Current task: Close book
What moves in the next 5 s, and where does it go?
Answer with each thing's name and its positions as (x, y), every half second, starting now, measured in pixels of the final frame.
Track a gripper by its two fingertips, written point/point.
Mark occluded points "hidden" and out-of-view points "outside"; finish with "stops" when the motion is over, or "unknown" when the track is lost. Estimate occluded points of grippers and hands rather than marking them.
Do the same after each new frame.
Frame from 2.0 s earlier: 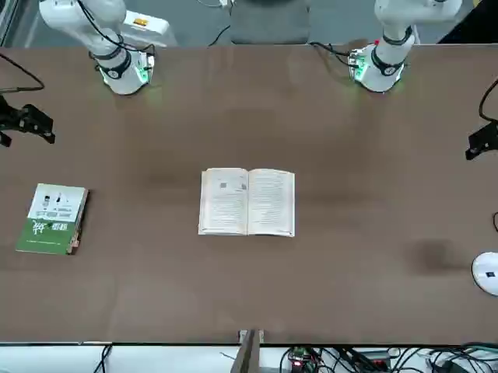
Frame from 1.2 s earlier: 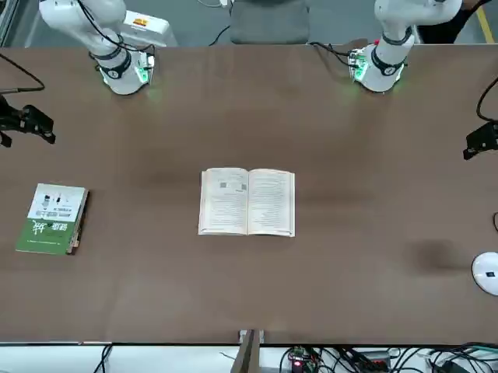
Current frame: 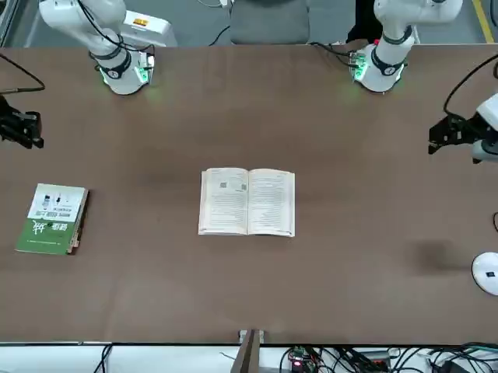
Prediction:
left gripper: (41, 147)/(30, 148) (50, 148)/(46, 149) (77, 153)/(74, 155) (109, 162)/(107, 164) (141, 170)/(140, 173) (171, 180)/(170, 182) (185, 184)/(184, 187) (202, 189)/(201, 192) (202, 194)/(201, 196) (203, 198)/(202, 201) (204, 202)/(203, 204)
right gripper: (430, 153)/(475, 162) (399, 151)/(443, 161) (375, 152)/(419, 162) (372, 155)/(414, 163) (368, 157)/(410, 165) (366, 159)/(408, 166) (365, 158)/(407, 166) (364, 158)/(406, 166) (362, 159)/(404, 167) (360, 159)/(401, 168) (358, 160)/(399, 170)

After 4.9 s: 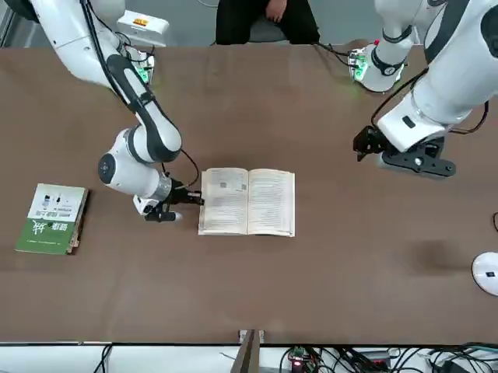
right gripper: (359, 160)/(399, 169) (357, 161)/(397, 171) (356, 162)/(396, 172) (355, 163)/(394, 173) (354, 164)/(393, 174) (352, 166)/(391, 177) (349, 168)/(387, 180) (343, 172)/(379, 183) (337, 175)/(372, 187) (324, 177)/(358, 191) (315, 180)/(347, 195)

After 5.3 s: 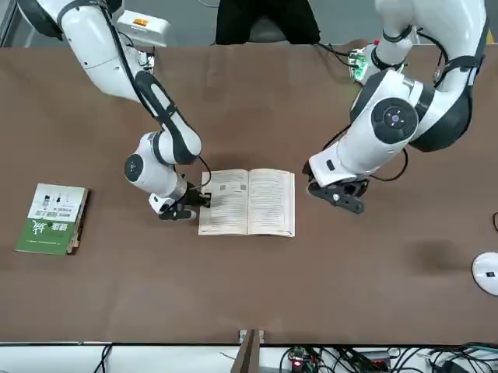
right gripper: (310, 181)/(341, 197) (298, 184)/(327, 203) (286, 187)/(314, 208) (279, 187)/(305, 209) (272, 187)/(296, 209) (267, 187)/(289, 211) (263, 186)/(283, 210) (261, 189)/(280, 214) (260, 191)/(278, 216) stops

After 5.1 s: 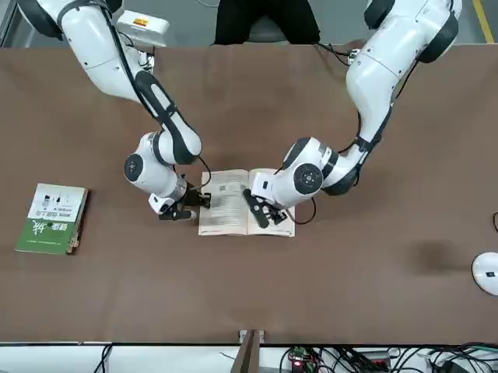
right gripper: (257, 191)/(274, 217) (258, 194)/(275, 219) (260, 199)/(277, 225) (264, 205)/(281, 231) (264, 209)/(281, 234) (263, 212)/(280, 235) (262, 214)/(277, 236) (260, 216)/(275, 237) stops

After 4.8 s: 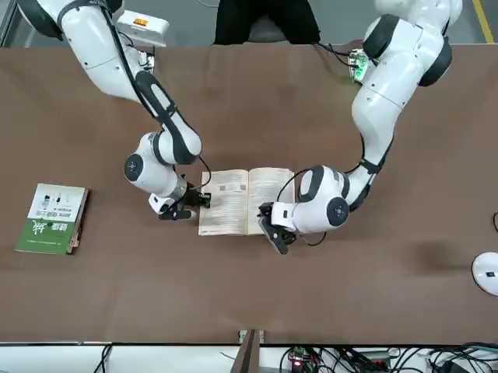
right gripper: (258, 216)/(272, 237) (256, 217)/(270, 237) (255, 218)/(269, 238) (254, 218)/(268, 238) (254, 217)/(267, 237) (253, 217)/(266, 237) (252, 216)/(265, 237) (250, 215)/(263, 236) (248, 214)/(261, 236) (246, 214)/(259, 236) (244, 213)/(257, 235)

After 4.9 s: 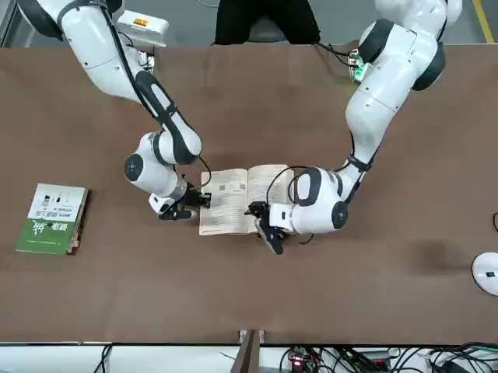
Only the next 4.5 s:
white paperback book with printed pages: (247, 200) (247, 199) (246, 198) (245, 197) (243, 195) (242, 194) stops
right gripper: (244, 214)/(258, 235) (241, 212)/(255, 234) (239, 211)/(253, 233) (237, 211)/(251, 232) (235, 211)/(250, 230) (234, 211)/(248, 229) stops

